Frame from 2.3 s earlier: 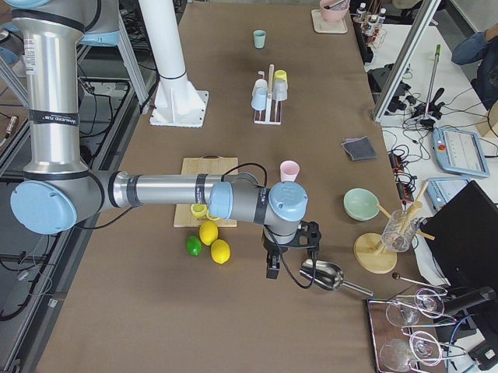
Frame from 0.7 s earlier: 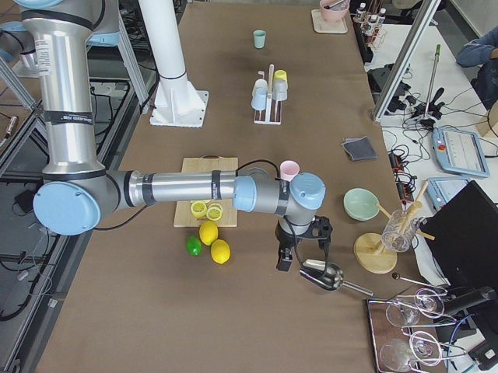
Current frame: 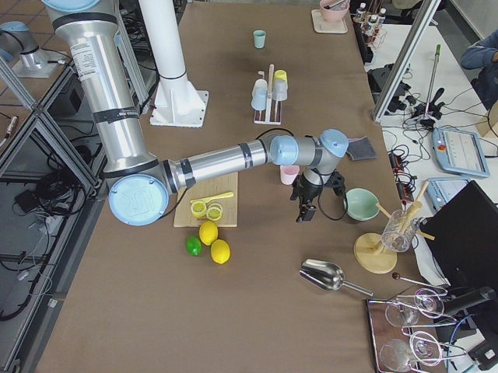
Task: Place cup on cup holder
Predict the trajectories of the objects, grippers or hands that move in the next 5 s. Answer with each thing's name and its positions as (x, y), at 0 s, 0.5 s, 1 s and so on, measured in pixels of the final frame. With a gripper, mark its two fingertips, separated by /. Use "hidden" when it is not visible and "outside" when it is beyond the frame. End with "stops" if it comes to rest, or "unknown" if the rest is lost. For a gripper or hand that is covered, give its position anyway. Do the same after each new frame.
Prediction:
robot's left gripper: outside (287, 0)/(286, 7) (292, 8)/(290, 16) (292, 20)/(288, 27) (285, 25)/(281, 33) (279, 29)/(275, 37) (273, 34)/(269, 41) (268, 39)/(263, 45) (267, 41)/(261, 46) stops
robot's right gripper: (292, 201)/(298, 222) (307, 181)/(313, 201) (320, 179)/(322, 198) (328, 186)/(323, 205) (332, 173)/(332, 192) (324, 156)/(332, 172) (310, 148)/(323, 160) (298, 154)/(314, 164) (283, 157)/(300, 167) (277, 158)/(294, 167) (276, 160)/(294, 168)

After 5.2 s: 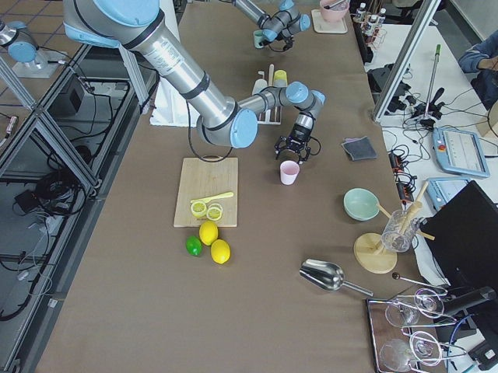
pink cup: (289, 173) (289, 173) (289, 173) (288, 173) (288, 173) (289, 174) (292, 172) (301, 165) (310, 157) (310, 151) (306, 144)
mint green cup: (259, 39) (259, 39) (259, 39) (259, 39) (259, 39) (259, 39) (260, 37) (263, 29) (266, 21) (272, 16) (279, 13)
robot's left gripper: (265, 42)/(259, 48) (265, 42)/(259, 47) (265, 42)/(258, 47) (264, 43)/(257, 49) (263, 44)/(256, 49) (263, 42)/(256, 48) (261, 43)/(256, 47) (261, 38)/(256, 42) (266, 27)/(261, 31) (276, 11)/(270, 16) (281, 8)/(276, 14)
robot's right gripper: (277, 161)/(295, 169) (277, 166)/(295, 174) (276, 170)/(295, 178) (278, 173)/(296, 181) (277, 174)/(296, 183) (277, 175)/(295, 184) (280, 176)/(294, 183) (289, 170)/(304, 177) (301, 161)/(316, 169) (302, 154)/(316, 163) (298, 143)/(308, 155)

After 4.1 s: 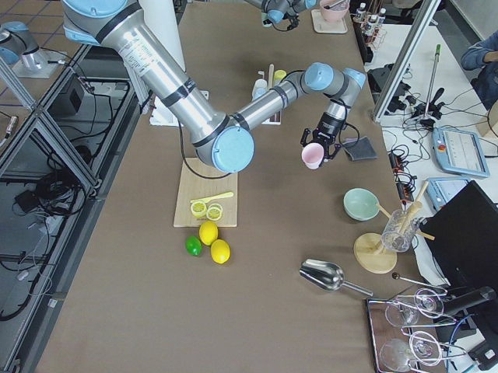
pink cup: (313, 155) (309, 149) (305, 142) (303, 136) (308, 131) (313, 127) (316, 118) (315, 98) (313, 78) (304, 76) (292, 80)
mint green cup: (267, 19) (274, 15) (281, 12) (287, 11) (290, 19) (293, 27) (292, 35) (277, 42) (262, 49) (258, 52) (258, 52)
robot's left gripper: (268, 23)/(263, 27) (277, 9)/(272, 14) (284, 9)/(278, 15) (296, 14)/(291, 20) (306, 21)/(302, 25) (307, 30)/(302, 34) (296, 35)/(289, 39) (278, 44)/(271, 49) (268, 47)/(260, 52) (264, 50)/(256, 55) (264, 50)/(256, 55)
robot's right gripper: (303, 159)/(318, 167) (301, 152)/(315, 162) (298, 139)/(307, 152) (302, 131)/(311, 145) (304, 125)/(313, 139) (311, 122)/(322, 133) (319, 106)/(333, 113) (321, 91)/(336, 96) (314, 73)/(326, 81) (298, 66)/(307, 76) (292, 75)/(300, 85)

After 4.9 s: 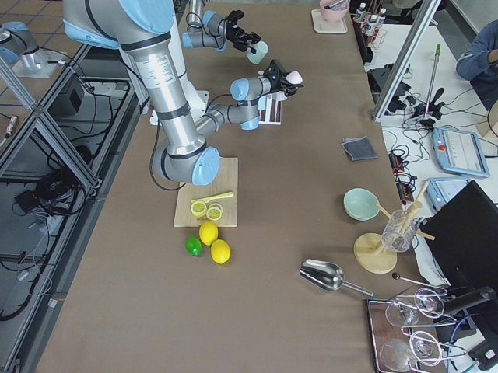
pink cup: (293, 80) (291, 82) (290, 83) (287, 84) (285, 87) (283, 91) (281, 96) hidden hidden hidden hidden
mint green cup: (258, 52) (258, 54) (258, 55) (259, 58) (260, 60) (261, 61) (262, 61) (262, 64) (262, 67) (261, 70) (261, 73)
robot's left gripper: (264, 50)/(256, 55) (264, 52)/(256, 58) (264, 54)/(256, 60) (265, 57)/(257, 63) (266, 58)/(258, 64) (268, 59)/(260, 65) (269, 59)/(261, 65) (269, 61)/(261, 68) (268, 63)/(261, 70) (268, 67)/(260, 73) (268, 64)/(258, 73)
robot's right gripper: (292, 74)/(300, 84) (292, 79)/(300, 88) (287, 79)/(295, 87) (284, 80)/(293, 88) (283, 80)/(292, 88) (281, 80)/(290, 89) (277, 81)/(289, 92) (280, 80)/(293, 91) (296, 83)/(311, 93) (290, 91)/(307, 100) (303, 108)/(323, 115)

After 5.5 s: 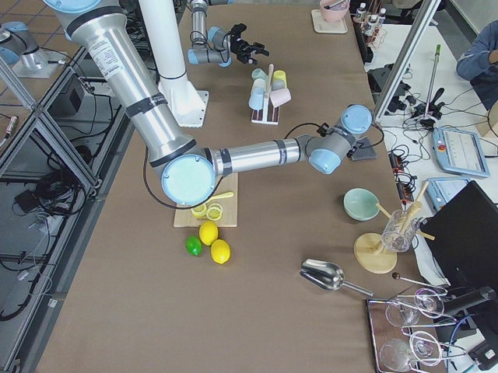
robot's left gripper: (268, 58)/(258, 66) (279, 45)/(268, 55) (296, 38)/(286, 50) (315, 30)/(307, 43) (323, 26)/(318, 40) (327, 22)/(321, 36) (317, 6)/(315, 18) (288, 1)/(291, 8) (266, 3)/(271, 9) stops
robot's right gripper: (322, 136)/(340, 150) (332, 154)/(341, 175) (311, 194)/(314, 216) (282, 235)/(288, 260) (276, 243)/(284, 269) (276, 243)/(284, 269) (278, 241)/(285, 268) (277, 243)/(284, 270) (284, 242)/(285, 268) stops

